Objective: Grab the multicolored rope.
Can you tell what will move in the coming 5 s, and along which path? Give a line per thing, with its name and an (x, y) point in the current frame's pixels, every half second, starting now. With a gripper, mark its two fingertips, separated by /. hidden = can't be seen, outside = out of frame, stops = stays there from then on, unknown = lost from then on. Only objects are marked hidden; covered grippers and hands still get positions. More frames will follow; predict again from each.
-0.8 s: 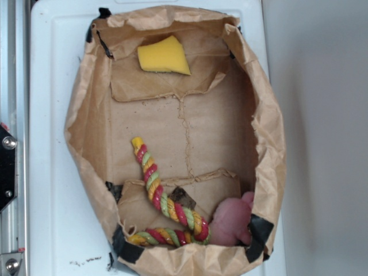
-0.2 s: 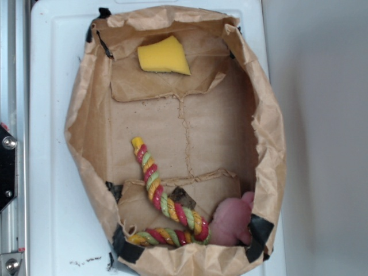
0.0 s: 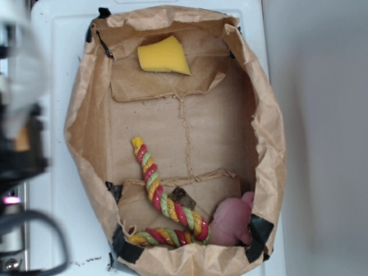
black robot gripper: outside outside (172, 205)/(181, 128) (176, 207)/(194, 136) (158, 215)/(201, 156) (144, 221)/(206, 173) (145, 221)/(205, 174) (146, 220)/(204, 175) (142, 216)/(200, 173) (141, 212)/(198, 170) (142, 211)/(199, 170)

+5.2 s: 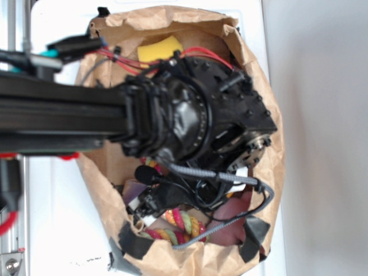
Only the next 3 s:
multicolored twisted rope: (167, 205) (166, 204) (163, 205) (161, 205) (164, 203) (169, 193) (178, 168)
black robot gripper: (142, 210)/(200, 170) (146, 206)/(196, 173) (155, 198)/(181, 181) (158, 193)/(173, 183) (155, 187)/(170, 176) (158, 177)/(172, 165) (166, 157)/(177, 141)

